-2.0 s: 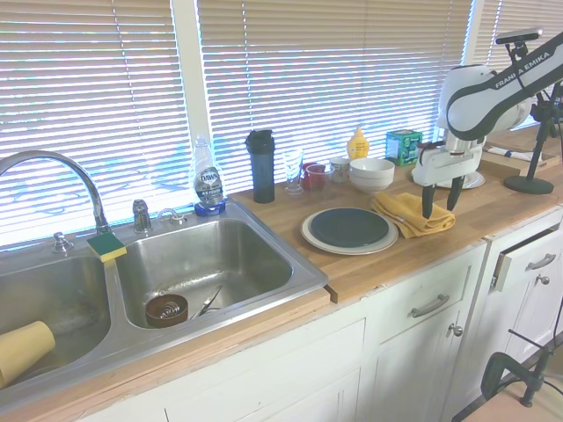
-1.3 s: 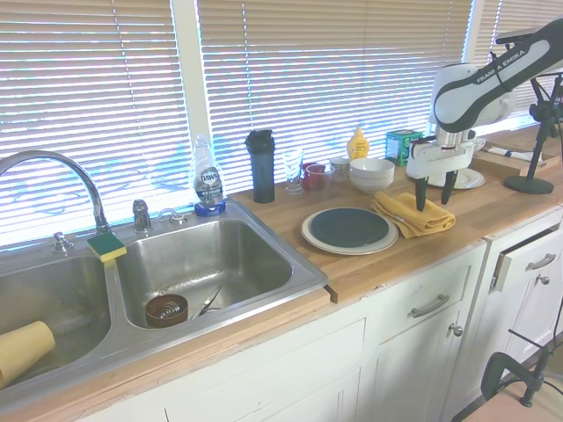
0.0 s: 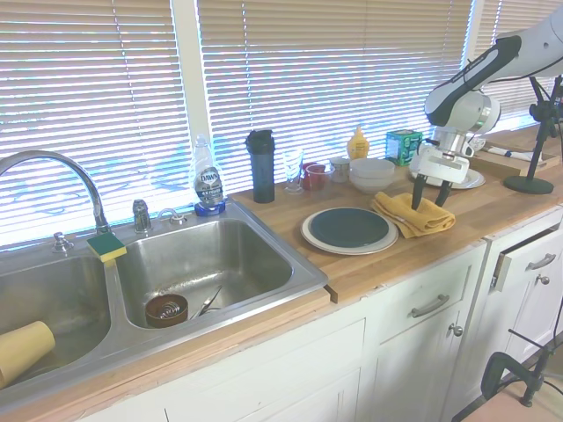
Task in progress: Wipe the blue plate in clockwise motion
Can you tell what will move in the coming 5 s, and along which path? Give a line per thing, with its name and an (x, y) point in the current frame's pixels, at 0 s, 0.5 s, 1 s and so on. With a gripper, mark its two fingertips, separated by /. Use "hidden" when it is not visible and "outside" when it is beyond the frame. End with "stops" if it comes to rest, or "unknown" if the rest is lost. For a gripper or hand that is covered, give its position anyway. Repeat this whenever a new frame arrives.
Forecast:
yellow folded towel: (413, 214) (413, 214) (413, 214) (411, 214) (410, 215) (411, 213) (419, 201) (408, 190) (369, 194) (343, 208) (350, 222)
white robot gripper with black fingers: (413, 209)/(436, 210) (409, 211)/(433, 209) (409, 211)/(433, 209) (413, 212)/(430, 208) (418, 213)/(428, 207) (420, 210)/(428, 205) (424, 187)/(433, 182) (410, 174)/(418, 169) (372, 175)/(379, 168) (346, 190)/(353, 182) (355, 212)/(362, 204)

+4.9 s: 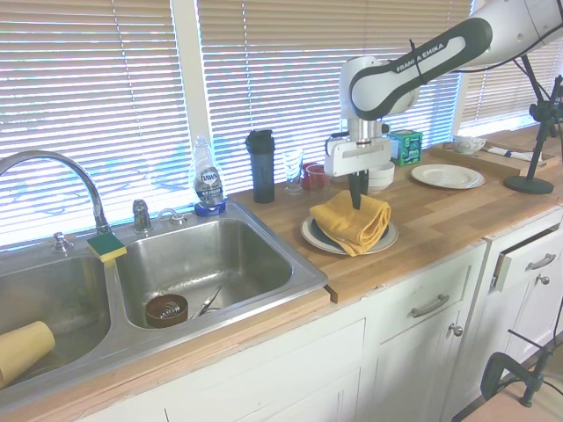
yellow folded towel: (351, 221) (347, 227) (345, 220) (352, 218) (352, 226) (341, 228) (343, 220) (351, 219) (348, 226) (343, 226) (352, 219)
white robot gripper with black fingers: (356, 209)/(363, 201) (351, 224)/(357, 215) (354, 216)/(360, 208) (364, 218)/(370, 210) (365, 225)/(371, 217) (352, 226)/(359, 218) (355, 220)/(362, 212) (365, 220)/(371, 212) (362, 228)/(369, 219) (357, 229)/(364, 221) (365, 213)/(372, 205)

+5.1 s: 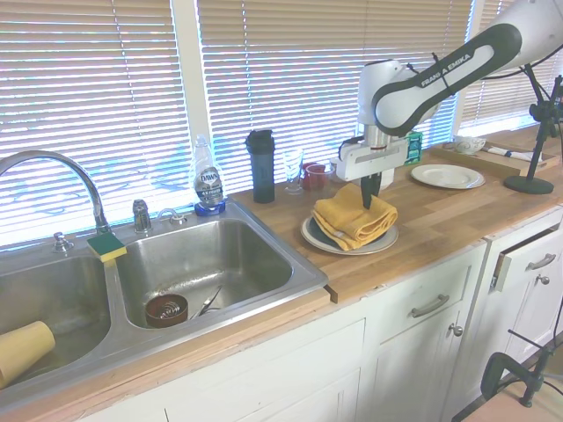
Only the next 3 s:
yellow folded towel: (355, 217) (378, 211) (401, 205) (421, 201) (425, 208) (420, 214) (420, 214)
white robot gripper with black fingers: (367, 209)/(374, 201) (386, 199)/(394, 193) (406, 189)/(414, 184) (424, 184)/(432, 180) (433, 200)/(441, 196) (429, 216)/(436, 211) (430, 216)/(437, 211)

